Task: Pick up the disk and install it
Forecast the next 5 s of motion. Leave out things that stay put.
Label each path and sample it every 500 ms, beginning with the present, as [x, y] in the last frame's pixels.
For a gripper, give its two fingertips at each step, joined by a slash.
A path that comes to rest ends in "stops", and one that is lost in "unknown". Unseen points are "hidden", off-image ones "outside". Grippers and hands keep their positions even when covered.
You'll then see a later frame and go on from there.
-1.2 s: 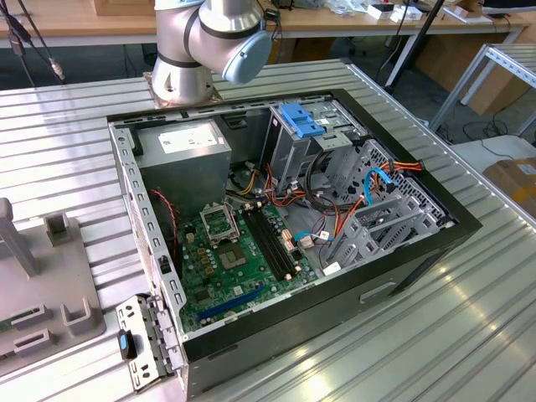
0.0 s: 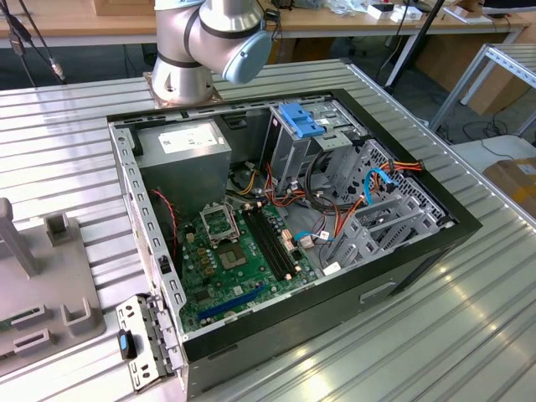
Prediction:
hard disk in blue caddy: hidden hidden hidden hidden [1, 82] [4, 71] [15, 66] [29, 63] [49, 62] [69, 60] [90, 58]
gripper: outside outside outside outside outside outside outside outside [3, 6]/[6, 21] [33, 6]/[36, 20] [53, 5]/[58, 19]

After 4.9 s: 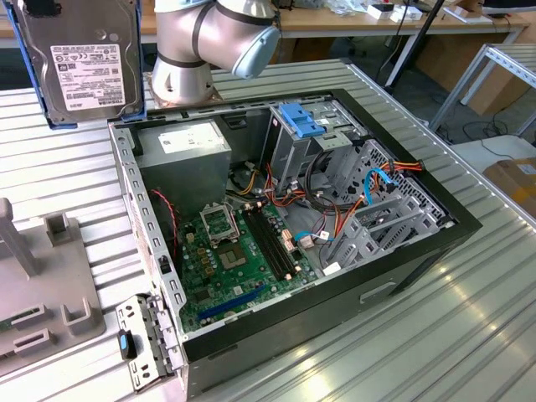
hard disk in blue caddy: [85, 59] [110, 56] [136, 54] [161, 52] [187, 50] [204, 49] [217, 48] [221, 52] [225, 56] [227, 59] [229, 60]
gripper: [48, 5]/[52, 19] [64, 5]/[69, 19] [100, 4]/[106, 17] [143, 3]/[151, 16] [163, 3]/[171, 15] [189, 3]/[198, 14] [195, 3]/[204, 14] [199, 7]/[208, 18] [204, 13]/[214, 26] stops

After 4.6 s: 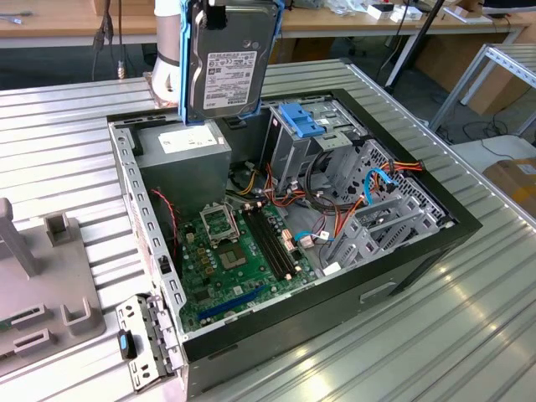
hard disk in blue caddy: [228, 59] [229, 60] [230, 61] [231, 62] [231, 63] [232, 63] [232, 64] [233, 66] [234, 67] stops
gripper: [206, 16]/[216, 28] [206, 16]/[216, 29] [207, 16]/[216, 29] [209, 19]/[219, 32] [209, 19]/[219, 32] [209, 19]/[219, 32] [210, 20]/[220, 33] [213, 23]/[223, 36] stops

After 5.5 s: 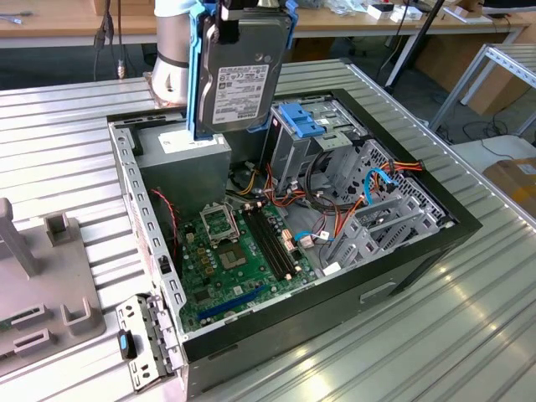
hard disk in blue caddy: [240, 72] [243, 75] [245, 77] [246, 79] [246, 80] [247, 81] [250, 84] [254, 88] [256, 91] [258, 94] [260, 97]
gripper: [218, 29]/[228, 43] [220, 32]/[231, 46] [222, 34]/[233, 48] [223, 36]/[235, 50] [224, 37]/[236, 51] [224, 37]/[236, 52] [227, 40]/[239, 55] [231, 45]/[243, 61] [233, 48]/[245, 63] [238, 54]/[251, 70] [239, 54]/[251, 70]

